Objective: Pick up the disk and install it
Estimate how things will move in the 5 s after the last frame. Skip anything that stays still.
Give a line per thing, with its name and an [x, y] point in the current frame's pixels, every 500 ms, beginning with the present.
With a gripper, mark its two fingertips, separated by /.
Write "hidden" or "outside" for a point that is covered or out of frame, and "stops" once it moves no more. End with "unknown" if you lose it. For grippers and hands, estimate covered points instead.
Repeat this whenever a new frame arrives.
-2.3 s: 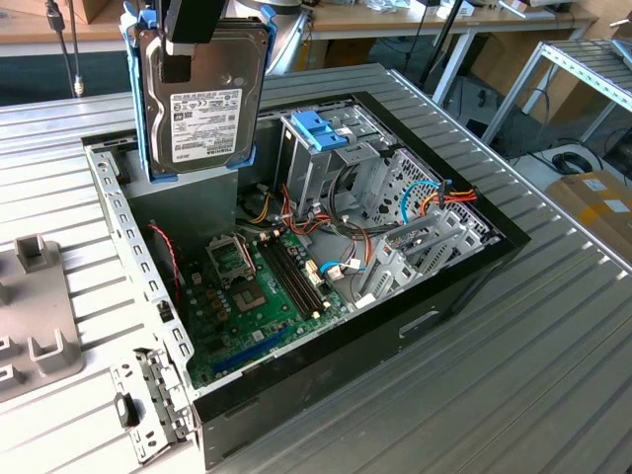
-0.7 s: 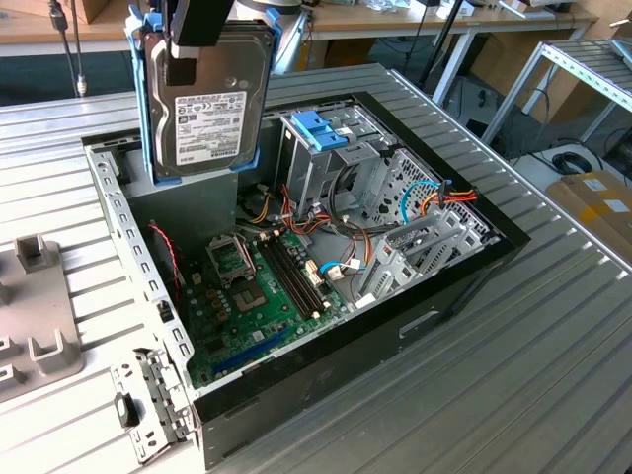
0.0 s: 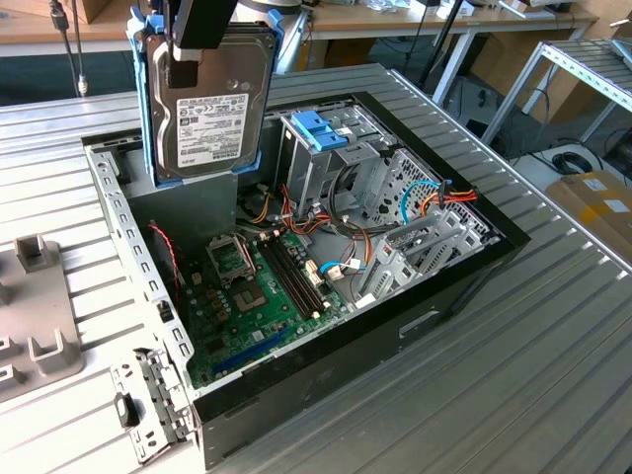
gripper: [181, 69]/[193, 90] [182, 71]/[194, 91] [182, 71]/[194, 92] [183, 72]/[195, 93] [184, 73]/[196, 94] [185, 74]/[197, 95] [186, 75]/[198, 95] [187, 75]/[199, 95] stops

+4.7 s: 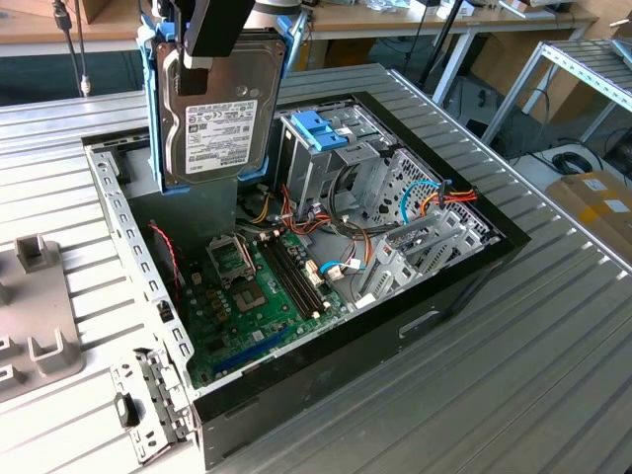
hard disk in blue caddy: [214, 108] [217, 109] [219, 111] [221, 113] [223, 115] [224, 117] [225, 118] [227, 120] [228, 122] stops
gripper: [190, 76]/[202, 97] [192, 77]/[204, 97] [194, 79]/[207, 100] [196, 81]/[209, 102] [198, 82]/[211, 104] [199, 84]/[212, 106] [201, 86]/[214, 108] [202, 88]/[216, 109] [204, 90]/[218, 112] stops

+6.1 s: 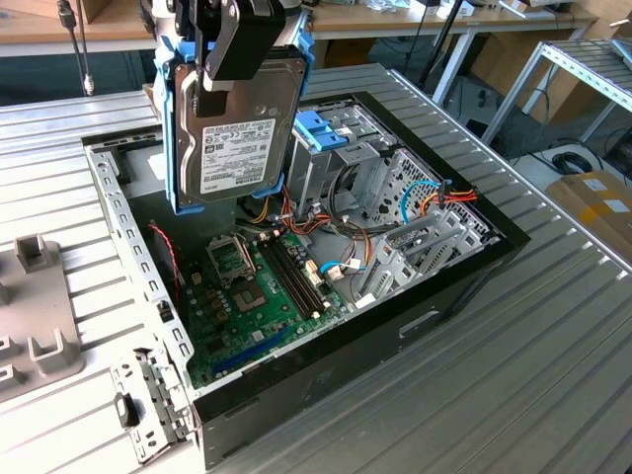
hard disk in blue caddy: [233, 126] [234, 127] [234, 128] [236, 130] [238, 132] [240, 134] [241, 136] [243, 138] [244, 140] [246, 141] [248, 144]
gripper: [208, 95]/[221, 117] [208, 96]/[222, 118] [209, 97]/[223, 119] [211, 99]/[224, 122] [212, 101]/[226, 124] [214, 103]/[228, 126] [215, 105]/[229, 128] [217, 107]/[231, 130] [218, 109]/[232, 133] [220, 111]/[234, 135] [221, 113]/[236, 137]

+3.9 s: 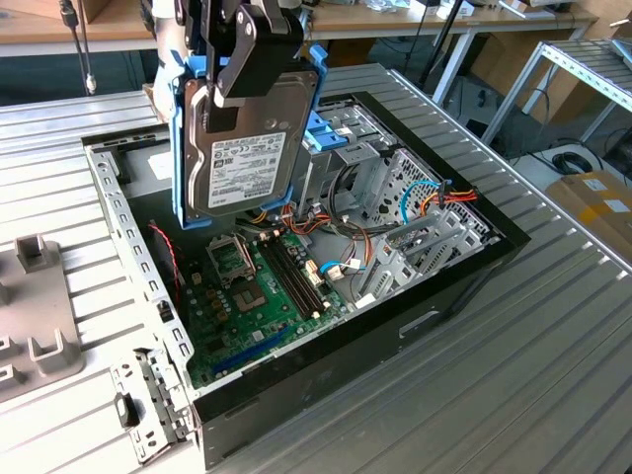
hard disk in blue caddy: [244, 139] [246, 141] [248, 143] [249, 146] [251, 148] [251, 149] [252, 150] [253, 152] [254, 153] [255, 154] [259, 159]
gripper: [218, 109]/[232, 132] [219, 111]/[234, 135] [221, 113]/[235, 137] [222, 115]/[237, 139] [224, 117]/[238, 141] [225, 118]/[240, 143] [226, 120]/[241, 144] [227, 121]/[242, 146] [228, 123]/[243, 147] [229, 124]/[244, 149] [233, 129]/[248, 155]

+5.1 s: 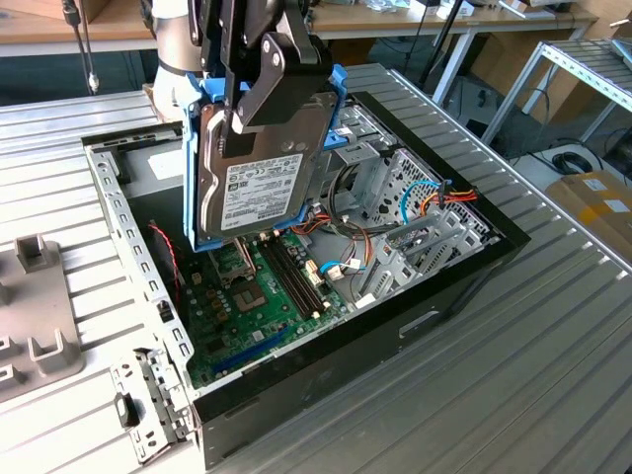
hard disk in blue caddy: [261, 161] [263, 166] [264, 168] [266, 170] [267, 171] [268, 173] [269, 174] [270, 175] stops
gripper: [234, 131]/[250, 156] [237, 134]/[252, 160] [238, 136]/[253, 161] [239, 137]/[255, 163] [240, 139]/[256, 165] [241, 140]/[257, 166] [242, 141]/[258, 168] [243, 143]/[259, 169] stops

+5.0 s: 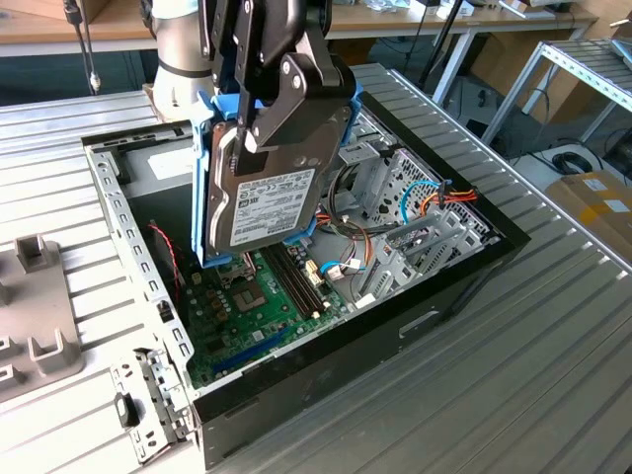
hard disk in blue caddy: [273, 179] [273, 180] [274, 181] [275, 183] [276, 184] [277, 185] [278, 187] [282, 186] [286, 186] [290, 185] [294, 185]
gripper: [245, 145]/[262, 172] [246, 146]/[262, 173] [246, 147]/[263, 174] [247, 148]/[264, 175] [248, 149]/[264, 176] [249, 151]/[266, 178] [251, 153]/[268, 181] [257, 153]/[274, 180] [265, 152]/[283, 178] [266, 152]/[285, 179] [270, 152]/[290, 178]

